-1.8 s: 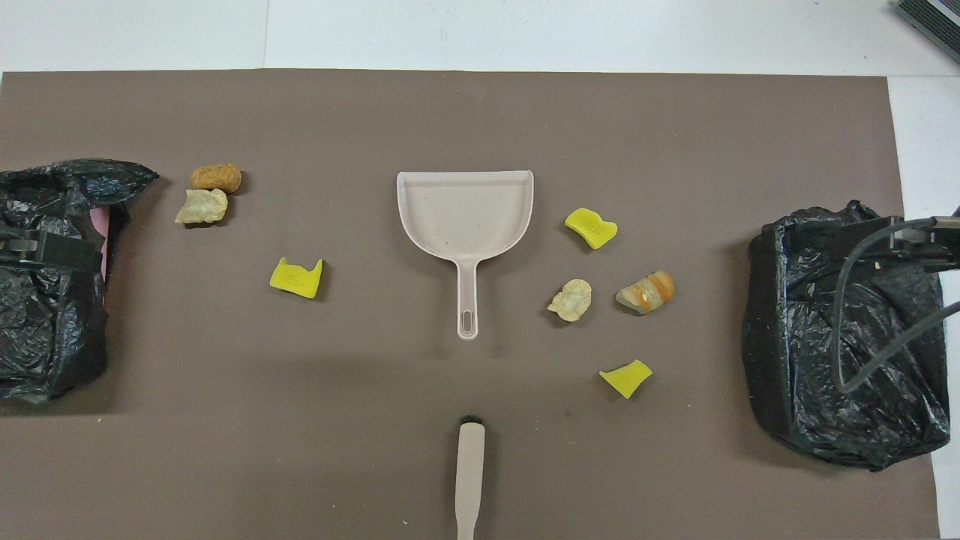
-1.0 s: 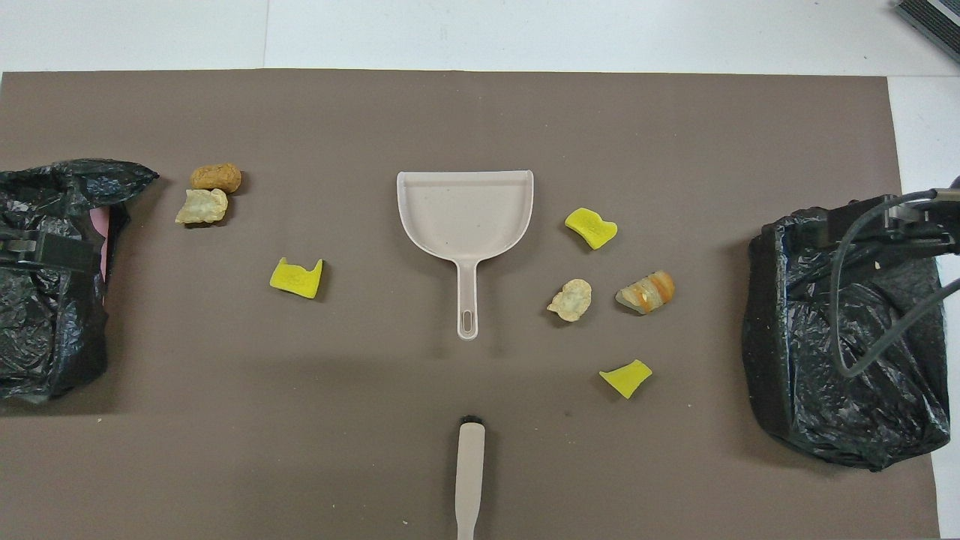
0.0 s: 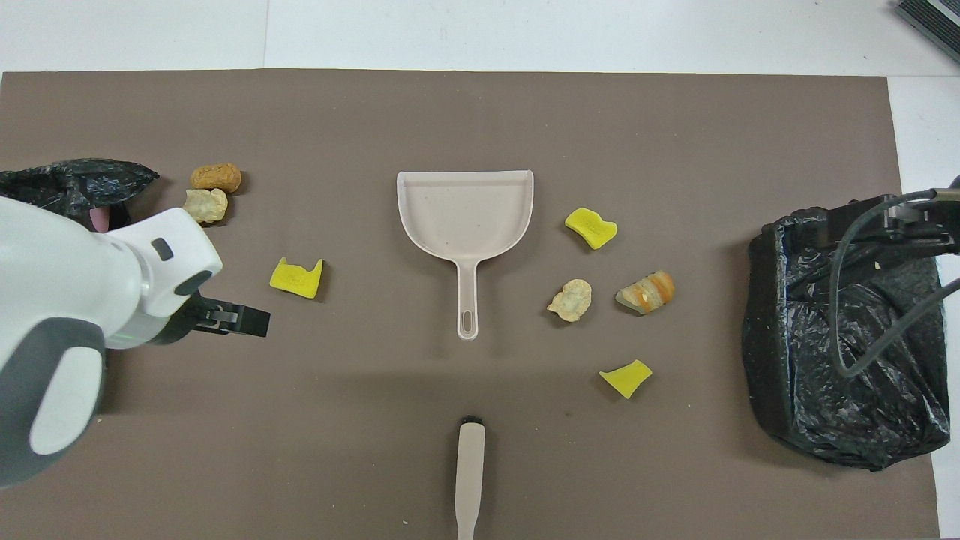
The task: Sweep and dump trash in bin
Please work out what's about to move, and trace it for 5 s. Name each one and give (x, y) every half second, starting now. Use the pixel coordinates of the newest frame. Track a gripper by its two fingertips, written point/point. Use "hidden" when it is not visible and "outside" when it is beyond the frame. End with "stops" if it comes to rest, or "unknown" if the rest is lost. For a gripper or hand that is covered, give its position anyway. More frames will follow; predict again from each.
beige hand brush: (468, 504) (468, 504) (468, 504) (468, 504) (468, 504) (468, 504) (454, 502) (444, 501) (378, 435) (307, 364) (228, 280)
robot's left gripper: (296, 345)/(228, 336) (400, 420)/(332, 412) (473, 497)/(409, 489) (488, 538)/(429, 528) outside/(436, 537) outside/(443, 538) (469, 537)/(454, 536) (429, 493)/(413, 494) (368, 428)/(352, 429) (280, 340)/(264, 343) (182, 259)/(165, 260)
robot's right gripper: (912, 246)/(824, 238) (914, 245)/(826, 238) (854, 224)/(771, 221) (709, 216)/(636, 210) (569, 252)/(505, 249) (510, 274)/(451, 272) (492, 292)/(436, 292) (497, 301)/(443, 301) (485, 299)/(454, 299) (477, 292)/(455, 292) (475, 291)/(457, 291)

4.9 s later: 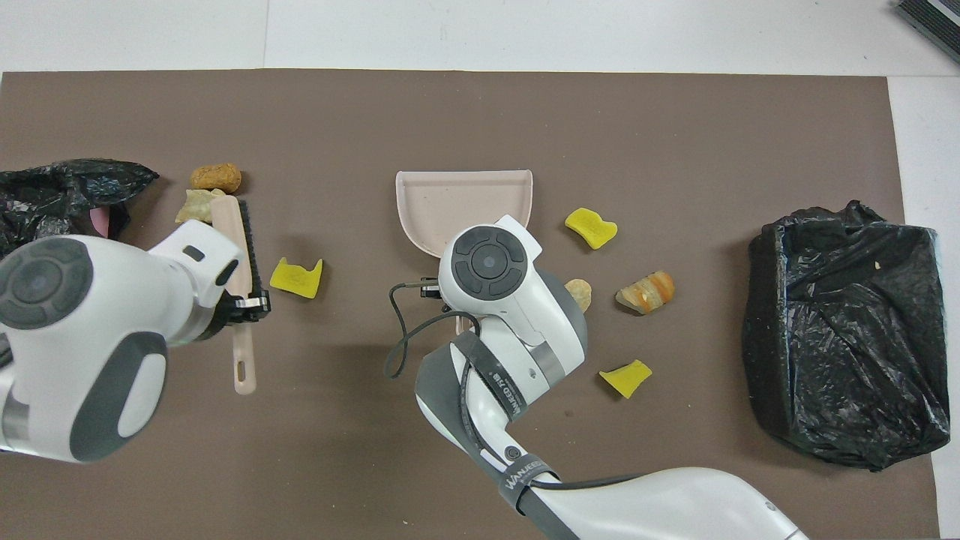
beige dustpan: (465, 229) (459, 219) (458, 220) (464, 232) (468, 237) (474, 251) (479, 260) stops
beige hand brush: (237, 289) (174, 226) (153, 200) (185, 224) (207, 243) (242, 275) (254, 301) (285, 315) (370, 315) (424, 307) (387, 283)
brown nugget: (216, 177) (216, 177) (225, 180) (243, 187) (269, 204) (309, 234) (319, 241) (326, 236) (371, 228) (394, 223) (393, 222)
pale and orange pastry piece: (202, 207) (202, 207) (208, 213) (220, 226) (242, 246) (285, 278) (300, 287) (321, 278) (391, 271) (442, 265) (451, 261)
notched yellow sponge scrap: (297, 278) (297, 278) (297, 278) (297, 278) (300, 279) (325, 291) (342, 299) (359, 299) (416, 309) (457, 311) (460, 307)
robot's left gripper: (194, 267)/(177, 269) (143, 213)/(126, 211) (149, 220)/(134, 215) (197, 261)/(184, 253) (250, 302)/(237, 294) (248, 307)/(234, 302) (254, 329)/(239, 329) (321, 333)/(306, 334) (417, 335)/(403, 336) (435, 314)/(420, 315) (355, 278)/(341, 279)
robot's right gripper: (475, 292)/(457, 291) (481, 281)/(462, 284) (514, 270)/(497, 280) (541, 262)/(532, 278) (546, 256)/(541, 274) (554, 251)/(551, 269) stops

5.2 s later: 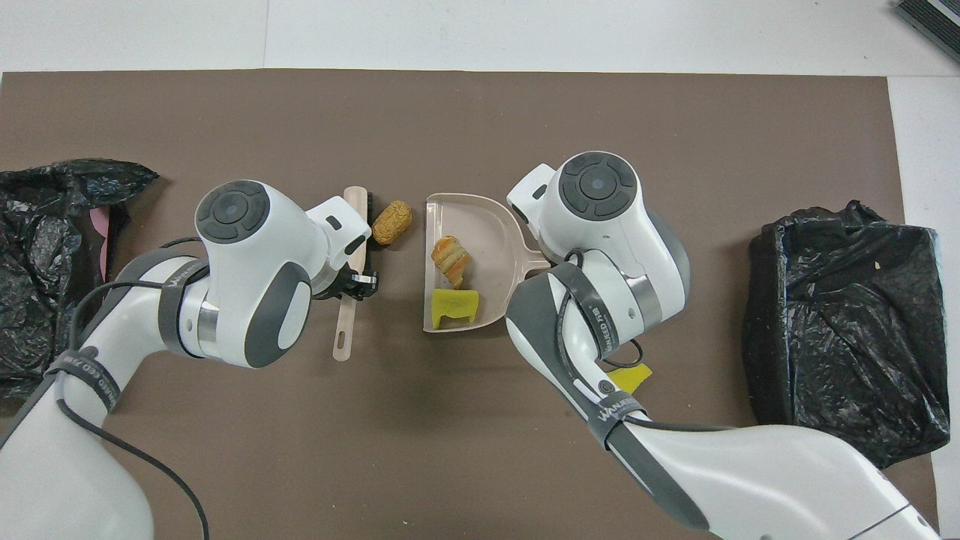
beige dustpan: (482, 262) (482, 262) (482, 262) (484, 260) (539, 249) (750, 251) (842, 292) (916, 329) (907, 320) (898, 312) (903, 311)
beige hand brush: (351, 270) (416, 299) (411, 294) (342, 317) (344, 374) (402, 436) (406, 435) stops
brown nugget: (393, 222) (483, 239) (486, 240) (487, 236) (540, 225) (745, 223) (845, 262) (920, 298) (869, 290) (818, 282) (801, 287)
pale and orange pastry piece: (450, 261) (492, 283) (494, 283) (496, 281) (549, 271) (759, 275) (861, 312) (939, 345) (909, 334) (877, 322) (827, 323)
notched yellow sponge scrap: (454, 306) (456, 309) (456, 309) (458, 307) (510, 298) (722, 308) (828, 349) (913, 385) (890, 378) (868, 370) (848, 368)
robot's left gripper: (362, 293)/(348, 292) (418, 323)/(405, 318) (382, 309)/(367, 307) (342, 379)/(326, 381) (392, 443)/(376, 446) (422, 449)/(395, 454) (395, 346)/(340, 360) (311, 272)/(254, 280) (197, 248)/(130, 248) (143, 247)/(63, 246) (127, 255)/(44, 250)
robot's right gripper: (558, 250)/(558, 268) (558, 251)/(558, 269) (558, 251)/(558, 269) (567, 244)/(567, 262) (679, 220)/(679, 240) (859, 224)/(863, 246) outside outside outside outside outside

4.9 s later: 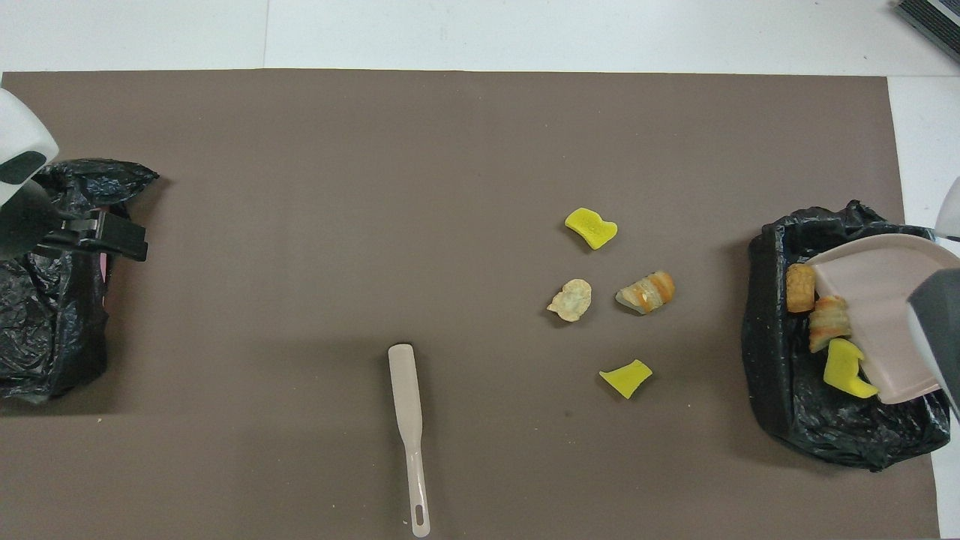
beige dustpan: (898, 312) (932, 305) (941, 283) (804, 208) (677, 169) (578, 147) (490, 170) (432, 196) (408, 219) stops
robot's left gripper: (129, 253)/(47, 249) (114, 255)/(30, 250) (114, 249)/(30, 244) (114, 249)/(29, 244) (114, 249)/(29, 244) (114, 250)/(29, 244) (116, 258)/(32, 252) (116, 260)/(32, 254) (118, 260)/(35, 254) (127, 266)/(45, 259) (156, 267)/(80, 260)
robot's right gripper: outside outside outside (920, 190)/(917, 217) (781, 207)/(767, 230) (637, 219)/(616, 231) (509, 243)/(488, 245) (425, 272)/(406, 272) (418, 277)/(399, 277) (423, 278)/(394, 278) (434, 264)/(378, 262)

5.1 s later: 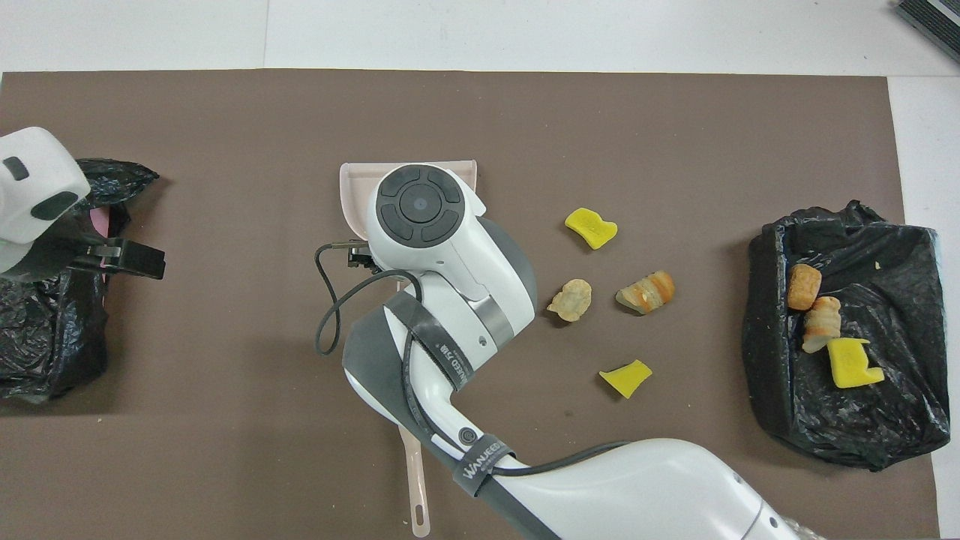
beige dustpan: (408, 220) (408, 220) (408, 220) (408, 220) (408, 220) (408, 220) (395, 205) (353, 177) (317, 174) (297, 203) (319, 247)
beige hand brush: (410, 434) (410, 434) (410, 434) (410, 434) (410, 434) (410, 434) (411, 421) (481, 392) (556, 377) (624, 397) (640, 421)
robot's left gripper: (167, 266)/(92, 258) (271, 260)/(208, 247) (382, 260)/(325, 253) (418, 270)/(362, 266) (428, 273)/(373, 270) (431, 287)/(389, 284) (402, 274)/(383, 272) (342, 239)/(323, 235) (257, 248)/(239, 237) (215, 262)/(204, 245) (222, 275)/(219, 255)
robot's right gripper: (435, 264)/(376, 262) (448, 345)/(383, 351) (451, 438)/(390, 452) (448, 473)/(390, 489) (448, 482)/(394, 499) (432, 485)/(411, 491) (429, 479)/(413, 483) (482, 454)/(464, 456) (587, 433)/(569, 433) (645, 454)/(627, 448) (635, 496)/(619, 488)

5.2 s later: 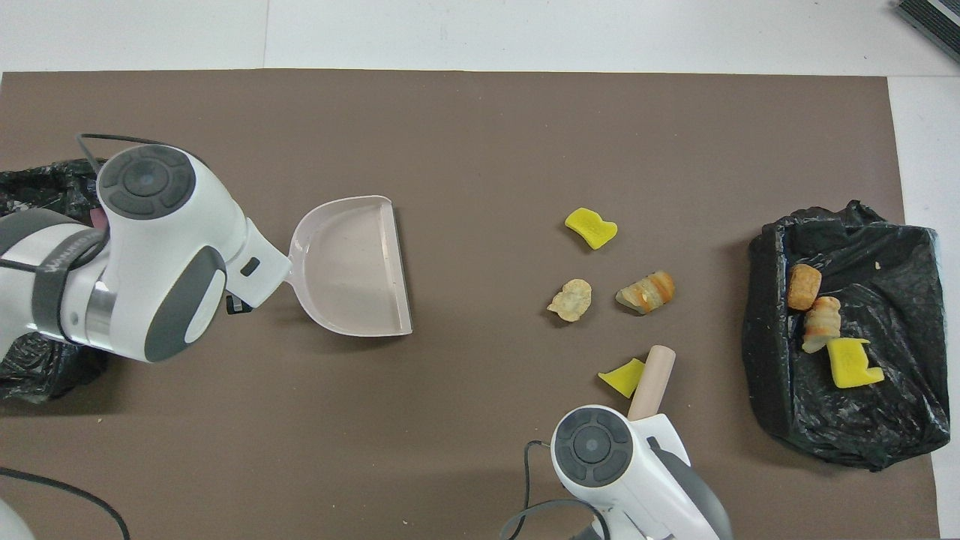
beige dustpan: (341, 268) (394, 285) (409, 288) (419, 287) (426, 287) (427, 287) (427, 287) (428, 286) (431, 284) (437, 286) (439, 289)
beige hand brush: (631, 430) (598, 388) (572, 361) (535, 364) (503, 356) (545, 316) (596, 291) (628, 292) (663, 313) (579, 334) (533, 343)
pale oval food piece: (570, 300) (570, 300) (554, 284) (505, 282) (457, 289) (441, 291) stops
orange striped pastry piece: (646, 293) (646, 293) (645, 288) (645, 287) (645, 287) (645, 287) hidden hidden (625, 290) (534, 300) (483, 300)
curved yellow sponge scrap: (591, 228) (591, 228) (591, 228) (591, 228) (591, 228) (591, 228) (591, 228) (591, 228) (585, 226) (561, 220) (547, 219)
triangular yellow sponge scrap: (624, 376) (592, 338) (563, 312) (514, 318) (466, 328) (450, 330) (450, 330) (451, 329) (457, 325) stops
robot's left gripper: (258, 284)/(256, 265) (318, 296)/(318, 277) (332, 302)/(331, 283) (348, 310)/(345, 291) (353, 308)/(350, 290) (353, 308)/(350, 290) (353, 308)/(350, 290) (353, 308)/(350, 290) (358, 311)/(353, 293) (366, 319)/(362, 301) (366, 319)/(362, 301)
robot's right gripper: (625, 486)/(609, 479) (588, 441)/(573, 435) (564, 398)/(548, 395) (527, 421)/(511, 422) (501, 424)/(484, 427) (558, 351)/(542, 354) (645, 325)/(628, 327) (706, 336)/(689, 337) (675, 355)/(659, 356) (568, 384)/(553, 388) (538, 368)/(522, 373)

